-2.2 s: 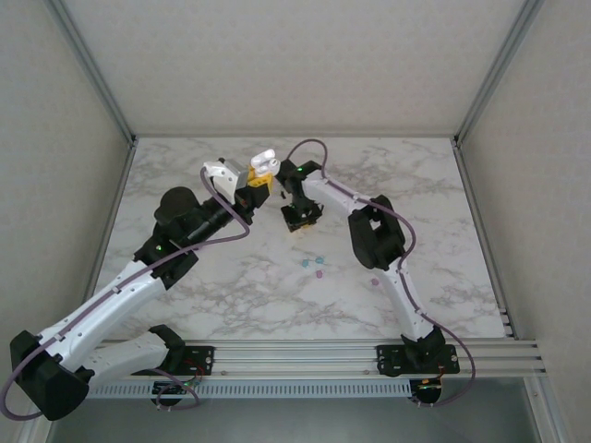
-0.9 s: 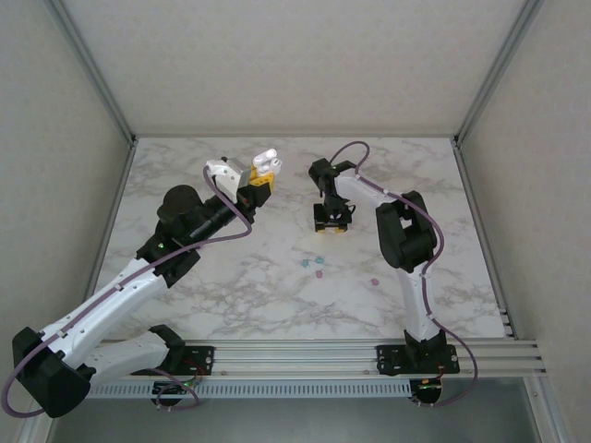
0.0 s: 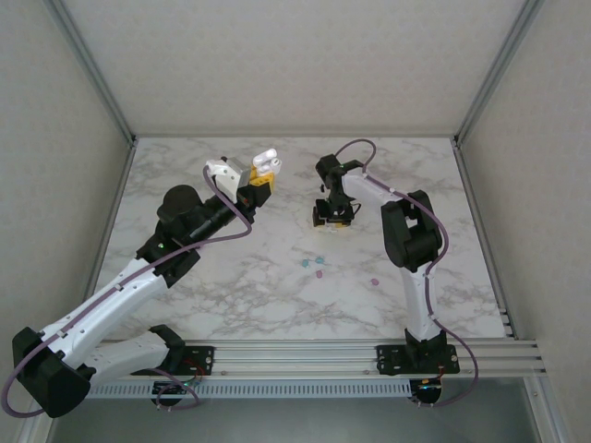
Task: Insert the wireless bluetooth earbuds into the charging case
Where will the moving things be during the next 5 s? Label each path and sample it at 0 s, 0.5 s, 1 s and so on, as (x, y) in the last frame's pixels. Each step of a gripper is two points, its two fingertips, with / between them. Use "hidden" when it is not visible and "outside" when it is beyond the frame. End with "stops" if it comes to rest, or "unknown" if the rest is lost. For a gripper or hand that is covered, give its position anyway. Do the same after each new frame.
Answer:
white charging case: (267, 162) (267, 162) (267, 162) (267, 162) (268, 162) (270, 162) (271, 162) (281, 163) (293, 164) (307, 162) hidden
robot's left gripper: (265, 169)/(270, 173) (266, 169)/(271, 173) (266, 169)/(271, 173) (266, 169)/(271, 173) (266, 169)/(271, 173) (268, 169)/(274, 174) (270, 168)/(275, 172) (274, 170)/(279, 174) (286, 169)/(291, 173) (309, 167)/(313, 171) (312, 164)/(316, 168)
robot's right gripper: (318, 226)/(333, 226) (320, 230)/(334, 230) (317, 235)/(331, 235) (321, 226)/(335, 224) (322, 228)/(335, 226) (323, 228)/(333, 227) (324, 228)/(332, 227) (326, 206)/(334, 206) (333, 158)/(340, 159) (322, 147)/(329, 149) (306, 152)/(312, 153)

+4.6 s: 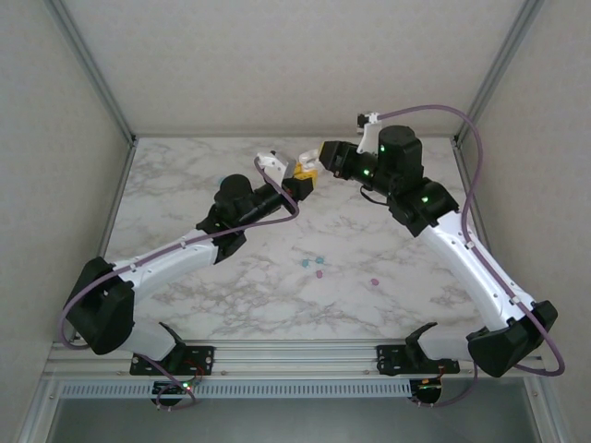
white charging case: (310, 162) hidden hidden hidden hidden hidden (308, 157) (309, 159) (311, 162) (320, 173) (324, 182)
robot's left gripper: (311, 167)/(315, 171) (312, 164)/(316, 168) (311, 163)/(315, 167) (311, 163)/(315, 167) (311, 164)/(315, 167) (310, 163)/(315, 166) (310, 162)/(314, 166) (310, 163)/(314, 167) (310, 166)/(314, 170) (319, 181)/(323, 186) (321, 184)/(324, 189)
robot's right gripper: (318, 148)/(325, 149) (303, 154)/(310, 155) (302, 155)/(309, 156) (303, 158)/(311, 158) (303, 158)/(313, 159) (305, 157)/(314, 157) (310, 155)/(312, 155) (305, 158)/(308, 158) (309, 155)/(316, 155) (329, 146)/(345, 149) (321, 163)/(336, 166)

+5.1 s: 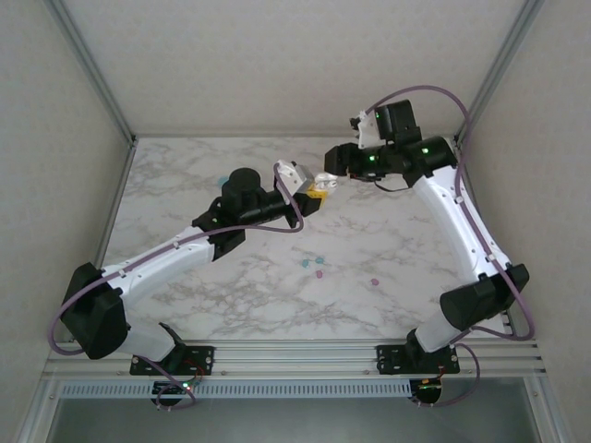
white charging case: (325, 184) (324, 179) hidden hidden hidden (319, 202) stops
robot's left gripper: (322, 186)/(325, 191) (321, 181)/(324, 186) (322, 185)/(327, 186) (325, 204)/(329, 203) (323, 204)/(329, 202) (302, 205)/(320, 203) (252, 191)/(272, 188) (189, 215)/(214, 207) (169, 217)/(197, 205) (161, 235)/(190, 220) (178, 250)/(203, 240)
robot's right gripper: (323, 166)/(338, 169) (332, 169)/(348, 173) (369, 182)/(386, 190) (365, 202)/(380, 211) (364, 205)/(378, 214) (358, 206)/(372, 215) (349, 200)/(364, 209) (335, 183)/(348, 192) (343, 163)/(359, 171) (338, 165)/(355, 172) (332, 175)/(348, 183)

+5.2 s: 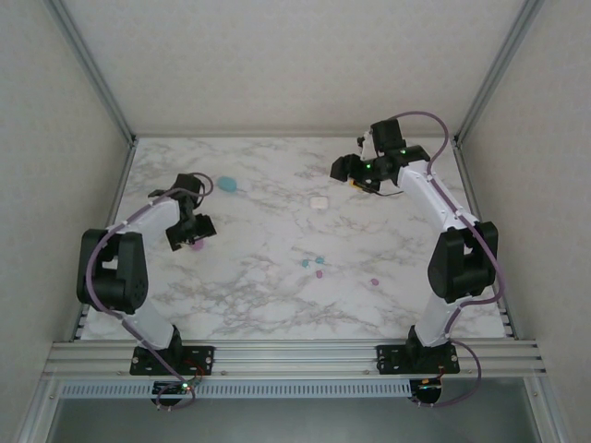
pink charging case: (196, 240) (198, 239) (205, 236) hidden hidden (271, 254) (271, 254) (271, 254) (270, 255) (270, 255) (278, 249)
robot's left gripper: (183, 245)/(206, 236) (190, 246)/(207, 241) (212, 241)/(223, 240) (267, 253)/(275, 259) (263, 249)/(275, 263) (196, 210)/(229, 215) (167, 228)/(203, 223) (164, 232)/(200, 226) (164, 233)/(200, 227) (164, 233)/(201, 227) (174, 230)/(209, 224)
robot's right gripper: (331, 176)/(347, 183) (332, 180)/(349, 188) (336, 193)/(353, 201) (349, 206)/(368, 214) (356, 206)/(376, 213) (329, 225)/(341, 211) (295, 257)/(293, 239) (279, 258)/(273, 240) (274, 264)/(269, 250) (276, 265)/(271, 251) (278, 261)/(276, 250)

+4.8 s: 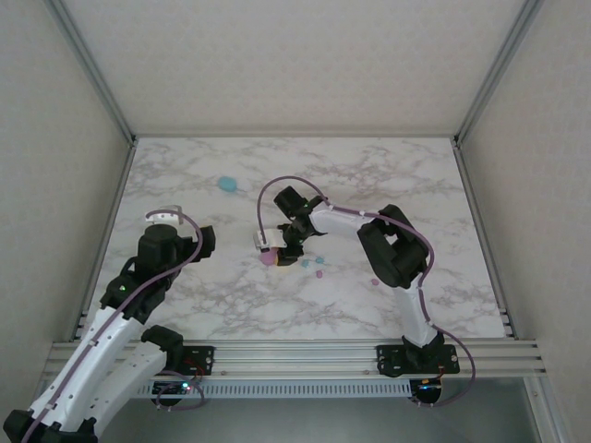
pink charging case: (270, 256) (291, 238) (312, 220) (320, 212) (319, 209) (319, 206) (318, 198) (317, 190) stops
robot's left gripper: (167, 233)/(203, 228) (197, 200)/(230, 193) (239, 183)/(266, 177) (260, 187)/(284, 184) (288, 195)/(308, 193) (309, 200)/(320, 199) (312, 199)/(318, 198) (310, 186)/(314, 182) (311, 185)/(314, 181) (309, 186)/(313, 181) (273, 184)/(285, 201)
robot's right gripper: (274, 263)/(272, 253) (294, 231)/(297, 219) (318, 225)/(324, 214) (323, 225)/(330, 214) (318, 220)/(325, 209) (316, 216)/(323, 205) (311, 214)/(320, 200) (319, 214)/(329, 194) (316, 199)/(324, 181) (315, 196)/(319, 184) (317, 197)/(319, 186)

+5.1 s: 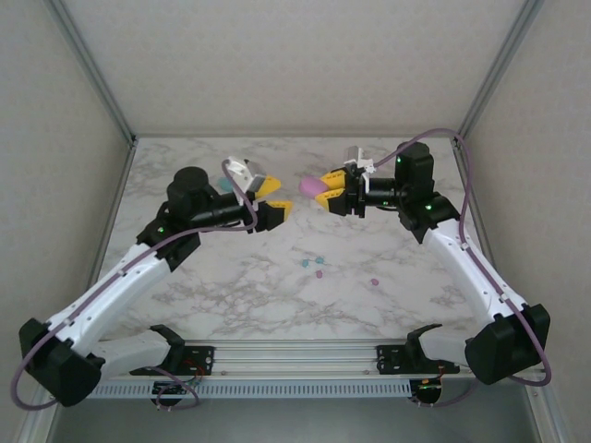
pink charging case: (313, 187) (311, 188) (310, 188) (310, 188) (308, 188) (309, 190) (309, 190) (308, 190) (305, 189) (300, 188) (294, 187)
robot's left gripper: (280, 184)/(291, 203) (294, 183)/(302, 202) (301, 185)/(306, 200) (305, 186)/(308, 198) (305, 188)/(308, 198) (306, 191)/(309, 201) (304, 191)/(307, 201) (305, 197)/(307, 207) (299, 198)/(304, 206) (288, 193)/(294, 201) (284, 190)/(290, 198)
robot's right gripper: (317, 198)/(318, 187) (316, 199)/(316, 188) (314, 200)/(315, 188) (314, 200)/(314, 188) (314, 200)/(314, 189) (313, 203)/(313, 192) (312, 204)/(313, 188) (314, 189)/(320, 173) (321, 177)/(339, 160) (377, 216)/(395, 230) (373, 273)/(384, 290)

